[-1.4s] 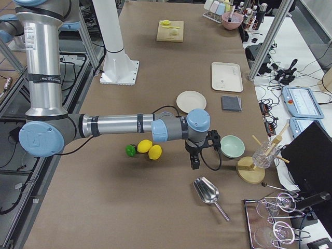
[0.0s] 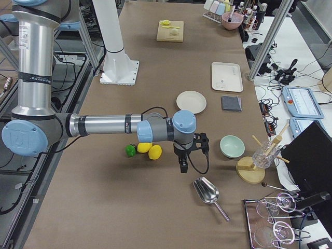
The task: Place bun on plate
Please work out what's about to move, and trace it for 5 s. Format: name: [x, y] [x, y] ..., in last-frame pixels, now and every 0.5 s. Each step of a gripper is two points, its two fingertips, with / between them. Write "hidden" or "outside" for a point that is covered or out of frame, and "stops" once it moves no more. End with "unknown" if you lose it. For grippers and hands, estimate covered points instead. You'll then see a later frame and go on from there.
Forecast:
right gripper: [184, 172]/[184, 167] [182, 171]/[182, 166] [181, 170]/[180, 165] [181, 168]/[180, 163] [182, 166]/[181, 161] [183, 156]/[183, 151] [187, 136]/[186, 131] [190, 118]/[190, 113] [192, 116]/[192, 112] [193, 115]/[193, 111] [192, 110]/[192, 107]

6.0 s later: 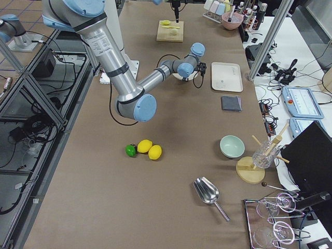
round cream plate: [185, 72] [182, 72] [180, 72] [177, 72] stops
small pale bun: [174, 32] [174, 32] [174, 32] [174, 32] [179, 38] [183, 43] [181, 54] [178, 66] [178, 71] stops
left gripper: [177, 23]/[177, 20] [176, 26]/[176, 24] [175, 30]/[175, 27] [174, 33]/[174, 31] [178, 39]/[178, 36] [182, 44]/[182, 41] [180, 56]/[180, 53] [177, 67]/[177, 64] [176, 72]/[176, 69] [181, 58]/[181, 55] [186, 37]/[186, 34]
right gripper: [186, 81]/[186, 78] [184, 81]/[184, 78] [181, 81]/[181, 78] [180, 82]/[180, 80] [188, 93]/[188, 90] [197, 104]/[197, 100] [201, 119]/[200, 115] [201, 130]/[201, 125] [200, 132]/[200, 128] [202, 138]/[201, 133] [204, 146]/[204, 141]

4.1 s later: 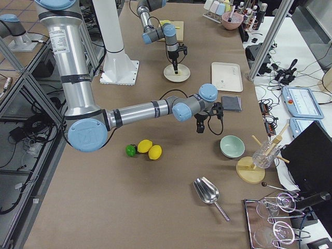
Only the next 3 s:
left gripper: [176, 74]/[176, 71] [182, 52]/[182, 49] [188, 31]/[188, 28] [189, 16]/[189, 13] [184, 8]/[184, 6] stops
right gripper: [200, 133]/[200, 128] [202, 140]/[202, 136] [205, 148]/[204, 143] [202, 161]/[202, 156] [193, 181]/[193, 175] [190, 184]/[189, 178] [186, 187]/[186, 181]

